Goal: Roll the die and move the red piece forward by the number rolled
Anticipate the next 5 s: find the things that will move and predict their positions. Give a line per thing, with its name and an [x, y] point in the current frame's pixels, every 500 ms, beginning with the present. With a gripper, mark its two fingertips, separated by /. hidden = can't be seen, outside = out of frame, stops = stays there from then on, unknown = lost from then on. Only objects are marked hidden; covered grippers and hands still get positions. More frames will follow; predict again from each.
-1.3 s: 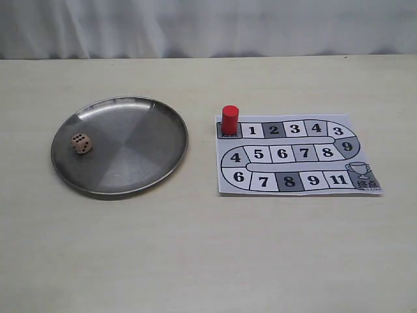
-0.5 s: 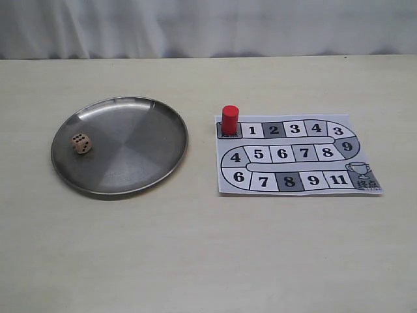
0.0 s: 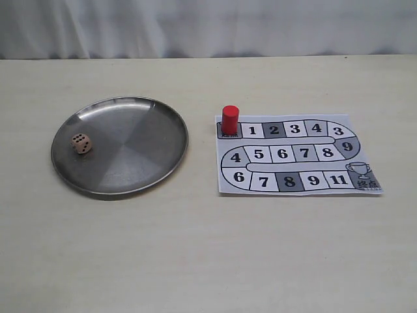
wooden die: [81, 143] [81, 143] [81, 143] [81, 143] hidden hidden [147, 49] hidden hidden hidden hidden
robot's right gripper: outside [343, 123]/[345, 123] [218, 111]/[221, 110] [173, 126]/[177, 124] [64, 154]/[100, 131] [69, 152]/[85, 141] [135, 54]/[153, 48] [223, 127]/[238, 120] [264, 135]/[280, 126] [257, 109]/[295, 94] [329, 120]/[332, 119]

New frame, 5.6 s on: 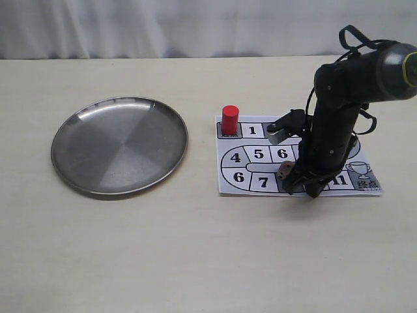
red cylinder piece: [230, 120] [230, 120] [230, 120] [230, 120] [231, 119] [232, 112] [245, 82] [253, 99] [254, 122] stops
robot's right gripper: [313, 193]/[315, 191] [313, 193]/[314, 191] [310, 132]/[312, 131] [239, 118]/[275, 101] [217, 116]/[249, 103] [223, 116]/[239, 109] [236, 47]/[255, 40] [244, 120]/[261, 115] [240, 114]/[265, 106] outside outside

